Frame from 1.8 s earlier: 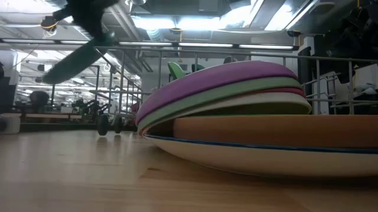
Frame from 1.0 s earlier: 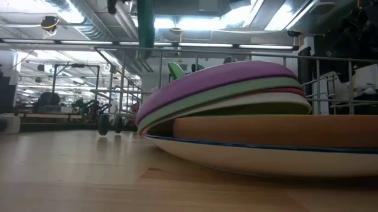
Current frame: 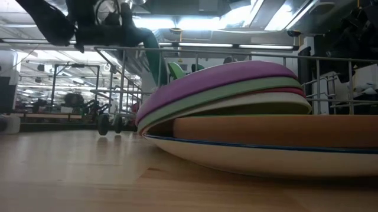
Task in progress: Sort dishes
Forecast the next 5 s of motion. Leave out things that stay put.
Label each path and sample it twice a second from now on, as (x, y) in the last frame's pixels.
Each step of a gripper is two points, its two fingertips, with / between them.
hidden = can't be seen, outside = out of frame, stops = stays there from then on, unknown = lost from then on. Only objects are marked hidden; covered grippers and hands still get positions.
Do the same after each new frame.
teal plate: (155, 61) (161, 70) (155, 82) (159, 76) (161, 70) (156, 78) (154, 80) (152, 83) stops
purple plate: (216, 91) (216, 91) (216, 91) (216, 91) (216, 90) (216, 88) (214, 85) (213, 83) (204, 84) (197, 85) (197, 85)
pale green plate: (220, 102) (220, 102) (220, 102) (220, 102) (220, 101) (221, 99) (220, 98) (219, 96) (211, 97) (204, 98) (204, 98)
pink plate: (223, 108) (223, 108) (223, 108) (223, 108) (224, 107) (225, 106) (224, 105) (224, 103) (216, 105) (210, 106) (210, 106)
off-white plate: (227, 115) (227, 115) (227, 115) (227, 115) (228, 114) (229, 113) (229, 113) (229, 113) (221, 114) (216, 115) (216, 115)
robot's left gripper: (153, 35)/(153, 35) (157, 43)/(157, 43) (158, 57)/(158, 57) (159, 58)/(159, 58) (161, 52)/(161, 52) (158, 70)/(158, 70) (157, 75)/(158, 72) (157, 75)/(158, 68) (155, 72)/(156, 66) (151, 71)/(152, 65) (154, 69)/(155, 62)

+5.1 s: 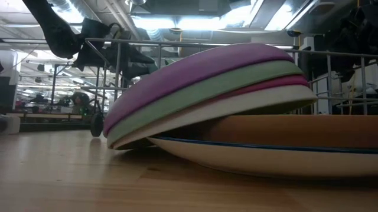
robot's left gripper: (154, 72)/(155, 64) (150, 75)/(152, 62) (140, 71)/(141, 57) (140, 26)/(135, 10) outside outside outside outside outside (186, 53)/(198, 23) (155, 86)/(172, 64)
robot's right gripper: (308, 60)/(307, 64) (308, 59)/(307, 63) (308, 59)/(307, 63) (307, 47)/(306, 52) (307, 44)/(306, 49) outside/(314, 5) (308, 13)/(300, 17) (295, 27)/(285, 31) (313, 51)/(299, 49) (294, 65)/(282, 60) (294, 64)/(281, 58)

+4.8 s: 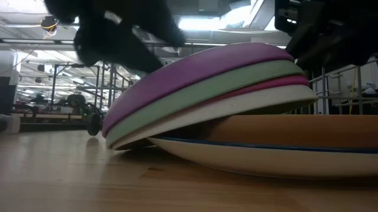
purple plate: (197, 84) (198, 84) (199, 84) (201, 83) (204, 81) (206, 79) (210, 81) (212, 80) (204, 69) (200, 50) (203, 49)
pale green plate: (204, 98) (204, 98) (206, 98) (210, 96) (214, 94) (218, 93) (233, 95) (239, 95) (239, 95) (249, 96) (290, 112)
pink plate: (210, 106) (210, 106) (211, 105) (216, 104) (220, 103) (225, 102) (241, 104) (247, 106) (247, 106) (258, 106) hidden
off-white plate: (216, 115) (216, 115) (217, 115) (221, 114) (227, 113) (232, 112) (247, 114) (255, 116) (255, 116) (265, 117) hidden
robot's left gripper: (167, 74)/(183, 47) (159, 89)/(178, 69) (170, 85)/(191, 63) (154, 75)/(165, 52) (100, 106)/(118, 90) (103, 132)/(128, 123) (119, 141)/(144, 131) (120, 142)/(147, 130) (121, 141)/(148, 129) (122, 141)/(149, 127) (135, 130)/(160, 114)
robot's right gripper: (294, 65)/(282, 60) (293, 64)/(281, 58) (294, 64)/(281, 58) (283, 66)/(273, 59) (290, 48)/(278, 42) (297, 63)/(284, 56) (288, 71)/(275, 65) (285, 63)/(273, 55) (274, 45)/(262, 37) (258, 27)/(249, 19) (251, 7)/(243, 0)

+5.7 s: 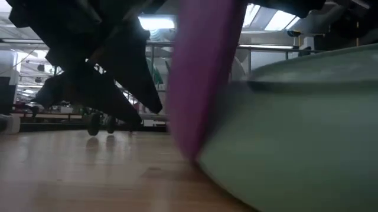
purple plate: (207, 47) (253, 34) (219, 17) (185, 0) (178, 0) (196, 0) (207, 0) stops
pale green plate: (348, 135) (377, 108) (377, 103) (377, 97) stops
robot's left gripper: (142, 123)/(160, 112) (142, 123)/(154, 116) (143, 123)/(152, 117) (140, 114)/(146, 110) (115, 24)/(116, 22) outside outside outside (180, 21)/(180, 23) (189, 9)/(186, 23) (189, 10)/(185, 22)

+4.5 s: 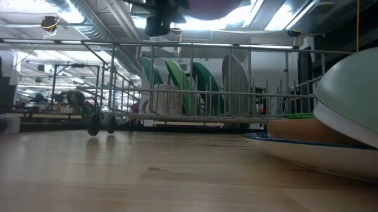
robot's left gripper: (189, 9)/(186, 23) (189, 10)/(185, 22) (190, 5)/(187, 17) outside (197, 2)/(194, 14) (192, 13)/(189, 23) (195, 14)/(194, 20) (195, 17)/(195, 18) (195, 17)/(194, 18) (195, 15)/(193, 21) (193, 20)/(193, 20)

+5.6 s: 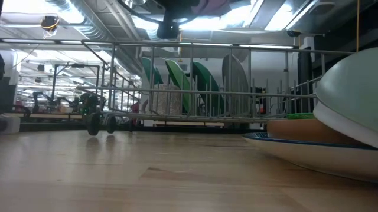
purple plate: (200, 0) (186, 0) (220, 4) (253, 8) (282, 29) (283, 49) (279, 57) (275, 64) (272, 71) (269, 76) (265, 81)
robot's left gripper: (193, 16)/(193, 16) (192, 12)/(192, 12) outside outside outside (273, 10)/(273, 10) (270, 25)/(271, 23) (268, 33)/(271, 24) (260, 39)/(263, 30) (263, 48)/(267, 39) (264, 47)/(266, 42)

